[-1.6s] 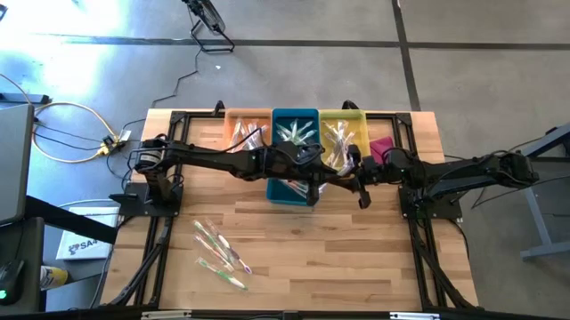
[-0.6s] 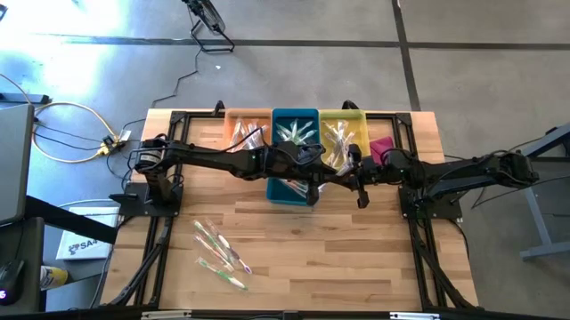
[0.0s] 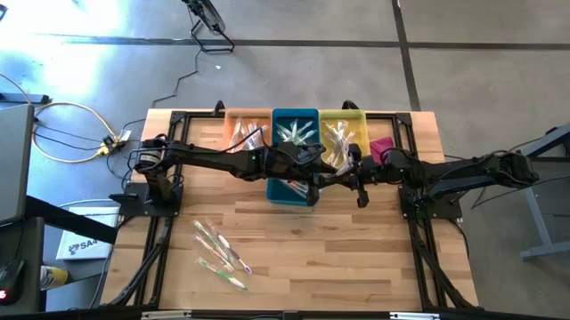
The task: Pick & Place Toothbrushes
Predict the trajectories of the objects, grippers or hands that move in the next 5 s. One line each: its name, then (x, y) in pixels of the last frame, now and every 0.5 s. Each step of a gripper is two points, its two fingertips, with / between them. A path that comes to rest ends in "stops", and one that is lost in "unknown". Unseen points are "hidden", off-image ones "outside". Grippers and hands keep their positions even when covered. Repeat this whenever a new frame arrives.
wrapped purple toothbrush: (333, 177) (331, 176) (330, 176) (332, 178) (332, 172) (340, 150) (346, 134) (349, 128) (347, 131) (342, 138) (340, 141)
robot's left gripper: (340, 170)/(341, 179) (337, 172)/(338, 181) (319, 172)/(319, 181) (310, 173)/(310, 182) (272, 171)/(273, 180) (238, 166)/(238, 175) (223, 164)/(224, 173) stops
robot's right gripper: (329, 178)/(328, 178) (328, 180)/(328, 179) (328, 175)/(327, 174) (327, 179)/(327, 179) (327, 175)/(327, 174) (334, 150)/(335, 150) (342, 131)/(342, 130) (347, 126)/(347, 125) (346, 127)/(346, 127) (337, 137)/(337, 137) (336, 141)/(337, 141)

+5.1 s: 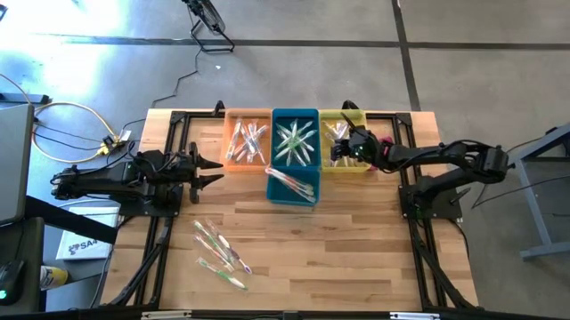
robot's left gripper: (224, 167)/(224, 175) (224, 167)/(224, 176) (224, 167)/(224, 176) (224, 164)/(224, 172) (224, 165)/(224, 170) (225, 166)/(224, 171) (249, 183)/(247, 192) (263, 210)/(260, 220) (265, 220)/(262, 229) (251, 241)/(246, 250) (255, 247)/(252, 256)
robot's right gripper: (335, 141)/(337, 141) (333, 138)/(339, 136) (329, 128)/(334, 126) (318, 137)/(320, 133) (315, 153)/(315, 147) (313, 164)/(312, 157) stops

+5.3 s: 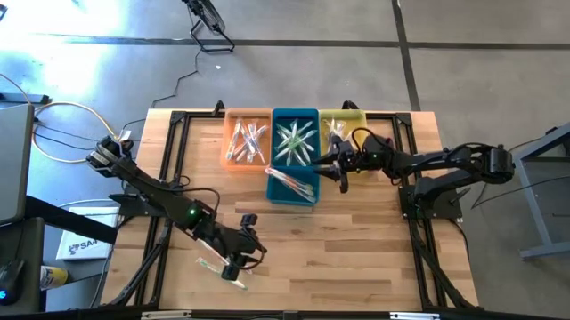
wrapped purple toothbrush: (233, 252) (233, 252) hidden hidden hidden hidden hidden hidden hidden (277, 148) (278, 148)
wrapped orange toothbrush: (214, 252) (214, 252) (214, 252) (214, 252) (213, 254) (209, 262) (205, 270) stops
wrapped green toothbrush: (222, 274) (222, 274) (222, 274) (222, 274) (221, 275) (219, 280) (217, 286) stops
robot's left gripper: (265, 253)/(262, 263) (259, 256)/(256, 266) (254, 264)/(250, 273) (251, 267)/(247, 275) (250, 266)/(247, 275) (249, 268)/(249, 271) (255, 260)/(254, 262) (262, 223)/(262, 225) (272, 179)/(272, 181) (282, 138)/(282, 139) (282, 134)/(282, 134)
robot's right gripper: (312, 170)/(312, 163) (312, 177)/(311, 171) (311, 176)/(311, 169) (312, 176)/(311, 170) (312, 176)/(311, 170) (312, 176)/(311, 170) (312, 176)/(311, 170) (314, 181)/(312, 175) (323, 189)/(320, 182) (319, 166)/(318, 158) (305, 163)/(305, 150)

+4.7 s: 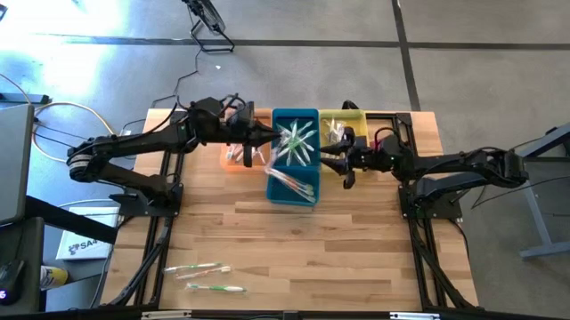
wrapped purple toothbrush: (277, 148) (278, 148) (279, 148) (282, 148) (286, 148) (290, 148) (292, 151) (296, 151) (321, 137) (343, 133) (346, 139)
robot's left gripper: (282, 134)/(282, 134) (283, 134)/(283, 134) (283, 134)/(283, 134) (284, 133)/(284, 133) (288, 137)/(288, 137) (290, 143)/(290, 143) (291, 142)/(291, 142) (289, 143)/(289, 143) (284, 140)/(284, 140) stops
robot's right gripper: (319, 159)/(319, 151) (291, 166)/(291, 152) (277, 168)/(278, 155) (277, 165)/(278, 153) (277, 162)/(278, 156) (278, 160)/(278, 157) (280, 155)/(280, 155) (284, 148)/(284, 148) (312, 124)/(312, 124) (344, 113)/(344, 113) (346, 124)/(347, 124)

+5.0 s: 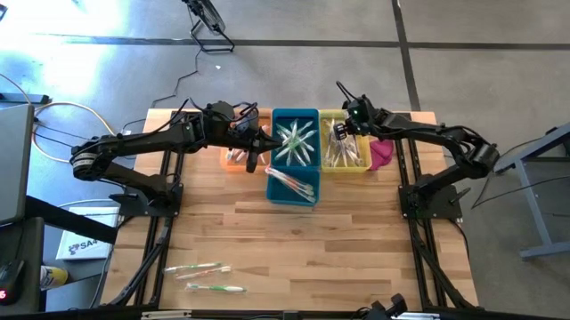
robot's left gripper: (282, 144)/(282, 144) (281, 145)/(281, 145) (281, 145)/(281, 145) (281, 146)/(281, 146) (261, 149)/(261, 149) (236, 178)/(236, 178) (224, 213)/(224, 213) (205, 240)/(205, 240) (184, 261)/(184, 261) (187, 260)/(188, 263) (186, 262)/(187, 270)
robot's right gripper: (346, 124)/(347, 124) (347, 119)/(355, 116) (329, 120)/(334, 116) (323, 126)/(323, 125) (315, 133)/(315, 133) (310, 148)/(310, 147) (308, 150)/(308, 150) (308, 150)/(308, 150) (308, 146)/(308, 146) stops

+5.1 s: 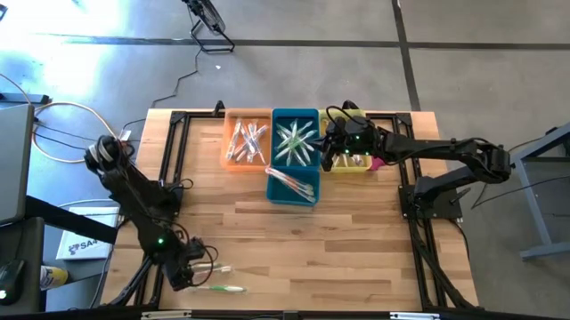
wrapped green toothbrush: (193, 268) (194, 266) (195, 264) (196, 260) (205, 236) (222, 205) (242, 176) (260, 161) (273, 156) (281, 156) (286, 156)
robot's left gripper: (185, 264)/(187, 272) (181, 262)/(183, 270) (181, 261)/(183, 267) (182, 262)/(182, 263) (198, 240)/(198, 240) (217, 208)/(217, 208) (245, 179)/(246, 179) (259, 167)/(259, 168) (275, 163)/(275, 163) (279, 166)/(279, 166) (286, 167)/(286, 168)
robot's right gripper: (309, 142)/(309, 142) (309, 142)/(309, 142) (309, 142)/(309, 142) (309, 142)/(309, 142) (308, 146)/(308, 146) (307, 151)/(307, 151) (306, 150)/(306, 149) (302, 154)/(302, 154) (298, 150)/(298, 150) (288, 161)/(288, 154) (286, 166)/(286, 157)

